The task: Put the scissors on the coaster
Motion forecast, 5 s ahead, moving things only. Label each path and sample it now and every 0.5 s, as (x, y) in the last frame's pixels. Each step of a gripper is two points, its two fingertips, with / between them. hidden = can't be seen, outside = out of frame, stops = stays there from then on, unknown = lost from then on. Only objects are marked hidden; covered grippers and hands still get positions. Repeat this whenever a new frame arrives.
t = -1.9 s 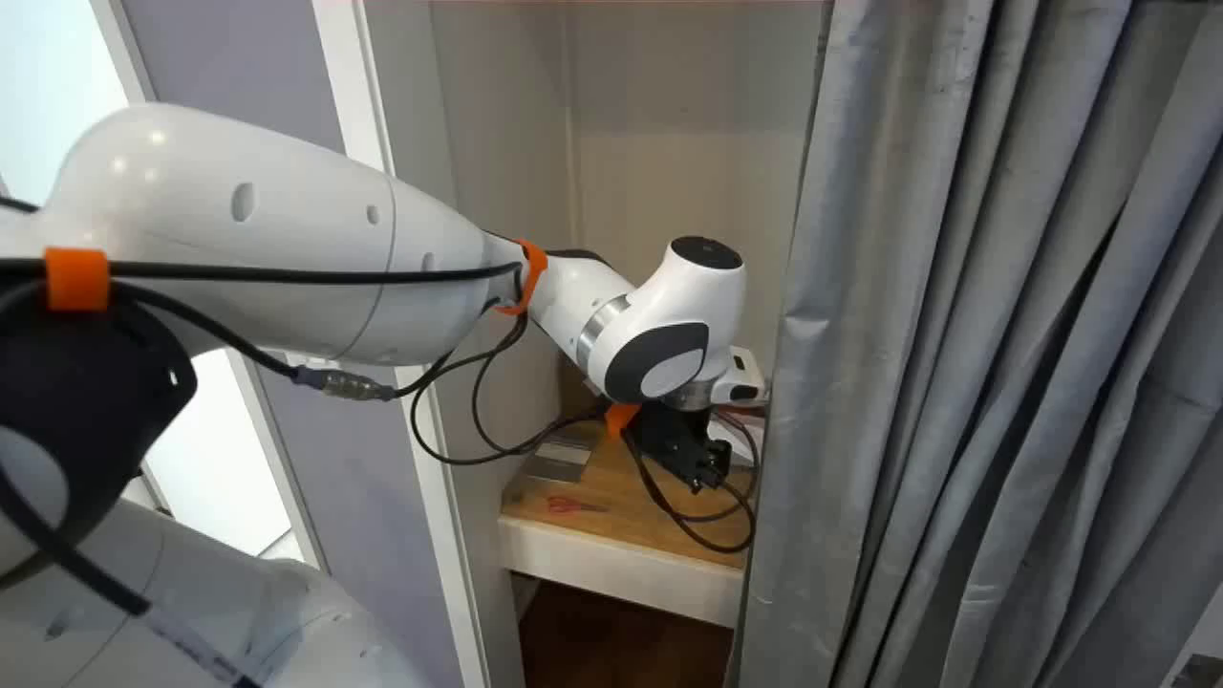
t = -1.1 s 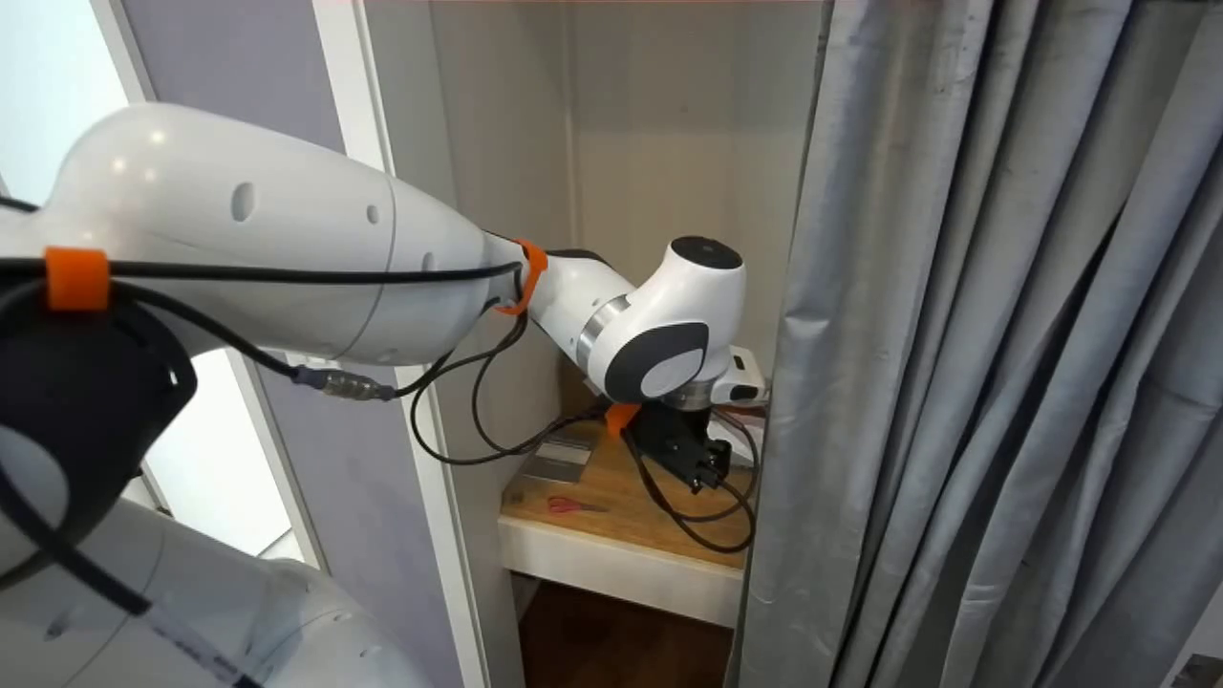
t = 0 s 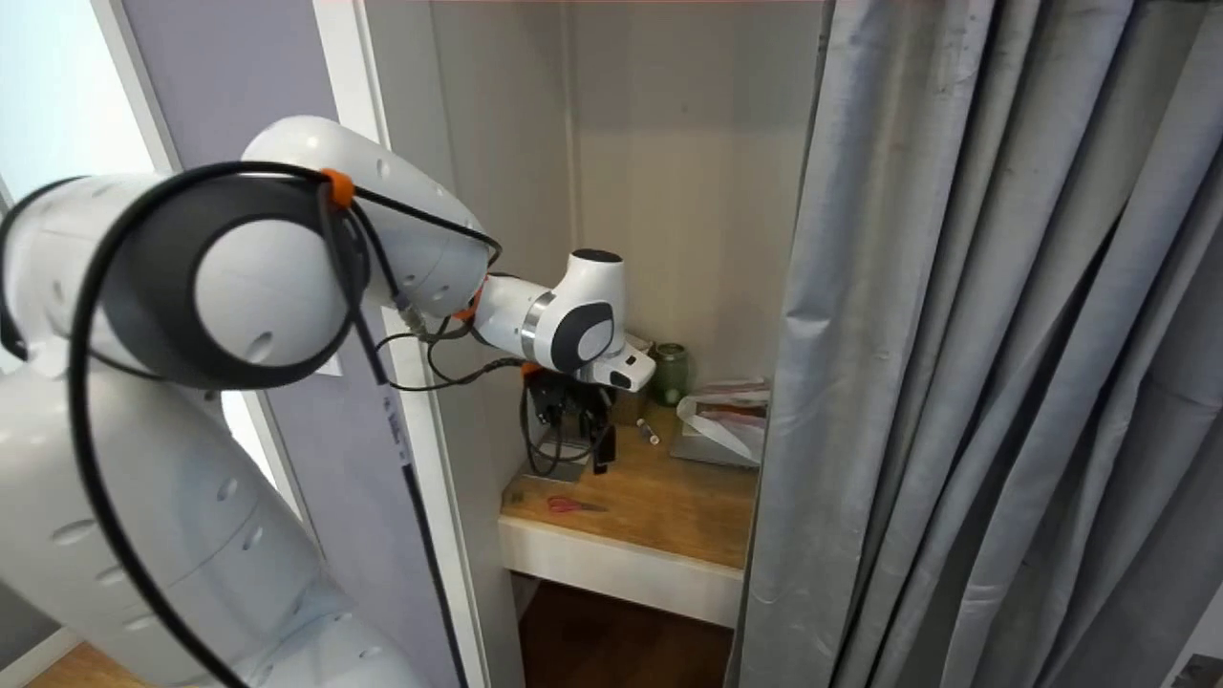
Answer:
gripper: (601, 470)/(587, 437) (586, 484)/(587, 454) (588, 481)/(589, 451) (604, 501)/(607, 471) (603, 511)/(607, 480) (590, 525)/(597, 496) (583, 522)/(592, 494) (583, 518)/(593, 490) (585, 515)/(590, 499) (587, 508)/(588, 505) (603, 498)/(605, 495)

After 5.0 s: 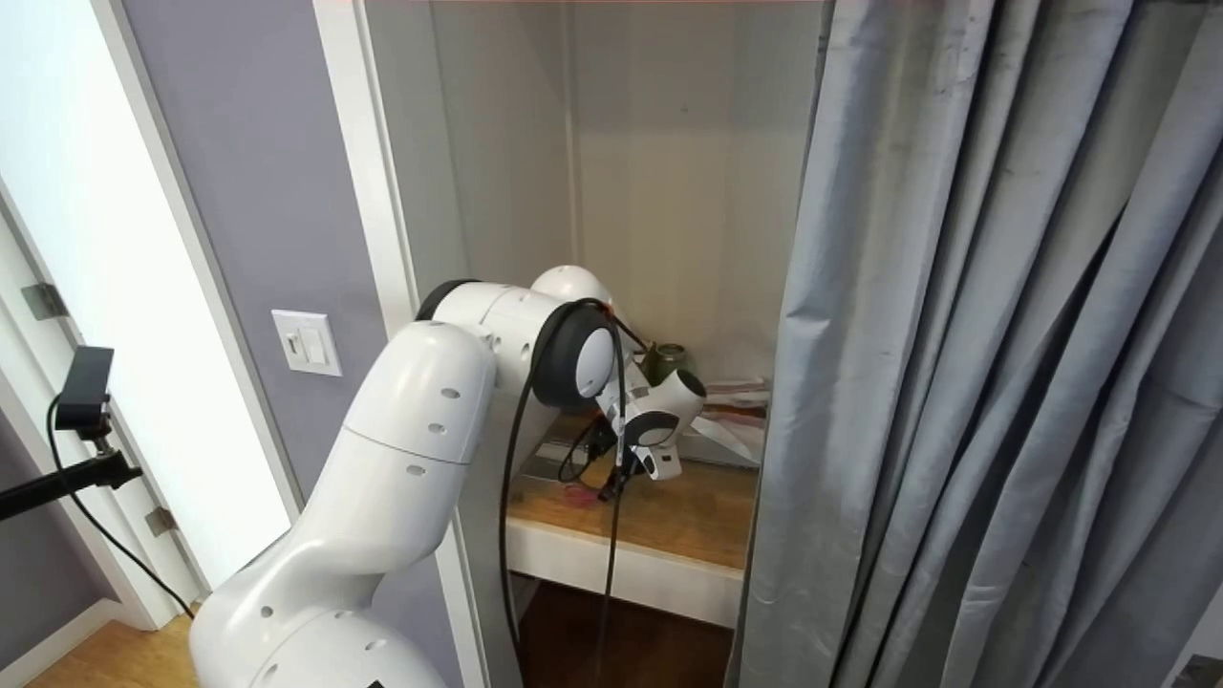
red-handled scissors: (589, 495) (629, 480) (629, 484) (628, 459) (608, 453) (595, 450) (576, 448) (561, 458) (553, 464) stops
gripper: (603, 498)/(605, 495) (643, 485)/(646, 482) (641, 487)/(643, 484) (639, 462)/(642, 459) (611, 456)/(613, 453) (612, 456)/(615, 453) (581, 452)/(583, 449) (570, 461)/(572, 458) (563, 464)/(570, 456) (593, 454)/(601, 430) (629, 466)/(623, 440)

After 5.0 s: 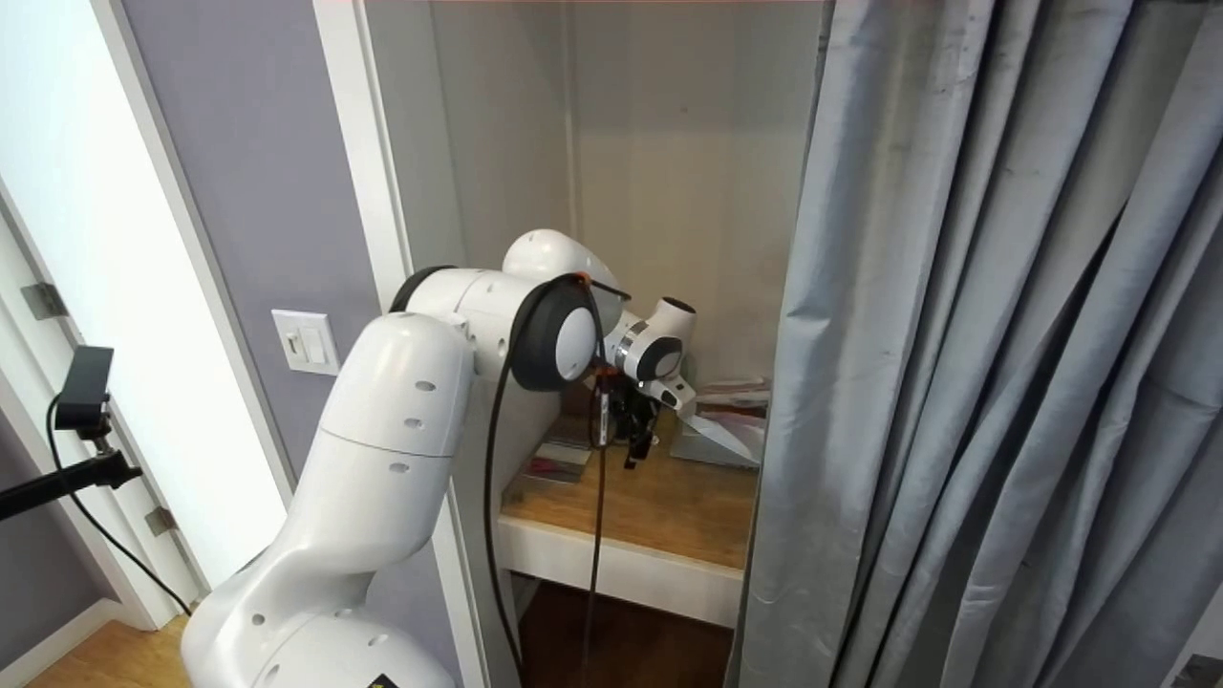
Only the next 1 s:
gripper: (629, 466)/(623, 440) (663, 491)/(644, 472) (690, 492)/(657, 476)

